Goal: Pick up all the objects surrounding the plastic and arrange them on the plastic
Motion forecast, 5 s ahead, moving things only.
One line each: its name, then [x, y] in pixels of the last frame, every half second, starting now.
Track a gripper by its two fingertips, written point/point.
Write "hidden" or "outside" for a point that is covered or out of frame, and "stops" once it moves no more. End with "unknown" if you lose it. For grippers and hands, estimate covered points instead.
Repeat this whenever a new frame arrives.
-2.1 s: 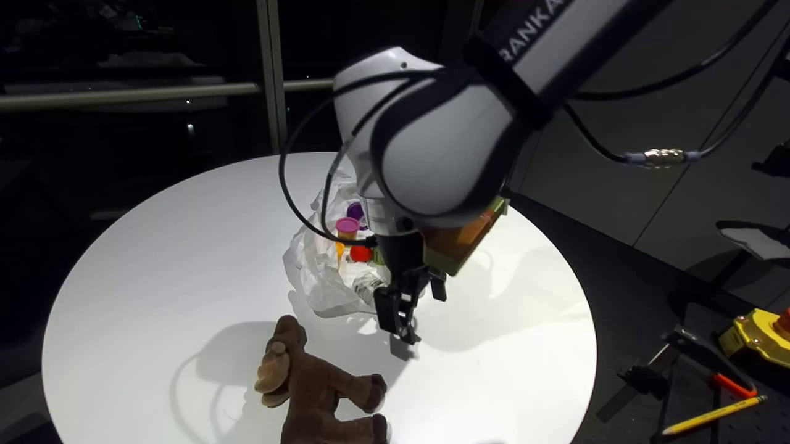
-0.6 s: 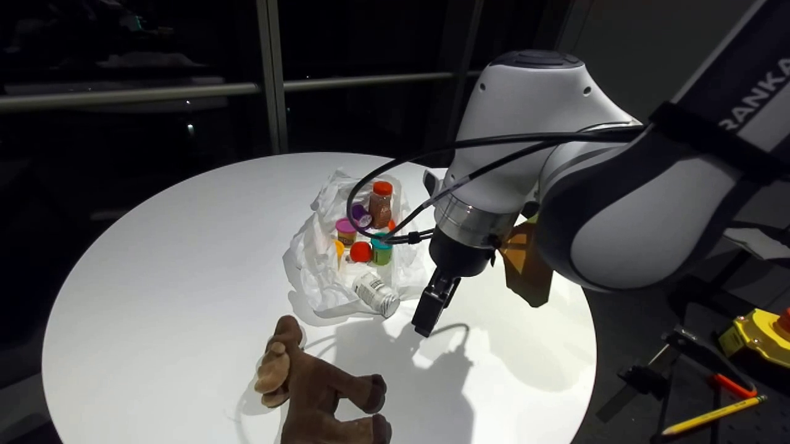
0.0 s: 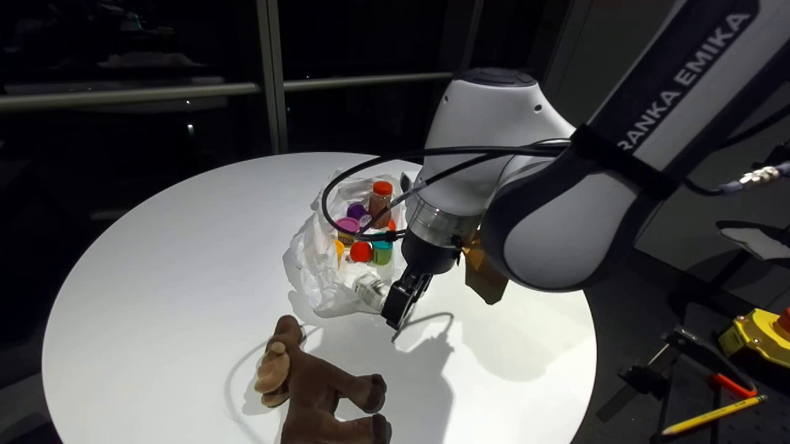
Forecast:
white pill bottle: [377, 294] [377, 293] [377, 291] [373, 290] [367, 272] [364, 252] [366, 251] [367, 251] [358, 262] [356, 268] [357, 269]
gripper: [419, 290]/[394, 326] [405, 287]/[379, 319] [400, 290]/[379, 313] [394, 295]/[381, 309] [392, 281]/[379, 295] [393, 246]/[380, 258] [398, 250]/[385, 262] [386, 241]/[372, 254] [376, 248]/[363, 260] [356, 227]/[327, 248] [335, 231]/[296, 255]

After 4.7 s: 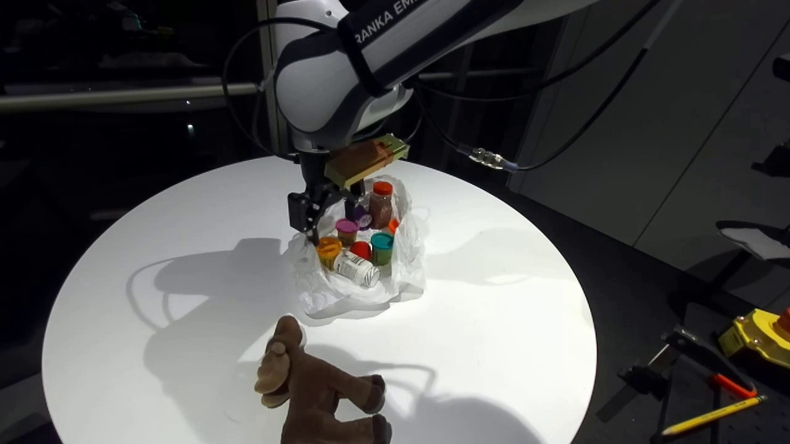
brown plush moose: [317, 388] [317, 388] [316, 392] [314, 396] [310, 398] [343, 309] [373, 230] [383, 225] [373, 221] [361, 215] [350, 228]
gripper: [350, 219]/[316, 242] [327, 245]/[285, 273] [342, 338]/[301, 389] [328, 371]/[295, 432] [321, 371]/[305, 407] [321, 298]/[315, 306] [377, 215]/[372, 219] [383, 215]/[378, 218] [376, 213]/[371, 216] [362, 203]/[357, 205] [351, 223]/[346, 224]

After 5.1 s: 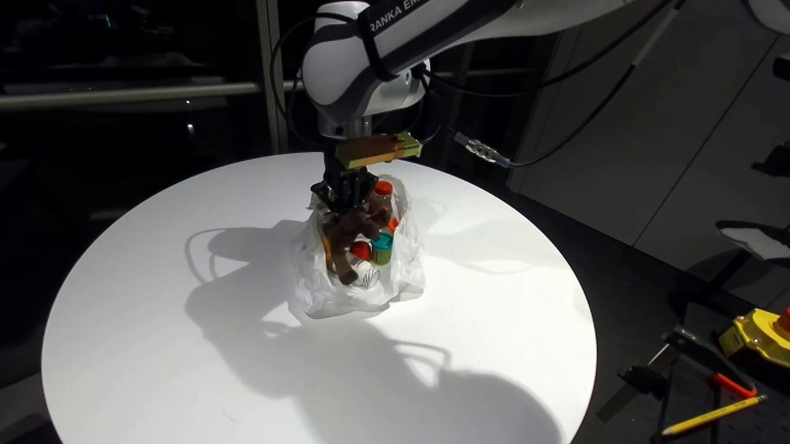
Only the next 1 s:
gripper: [351, 225]/[345, 226] [348, 208]/[327, 214] [353, 154]/[311, 163]

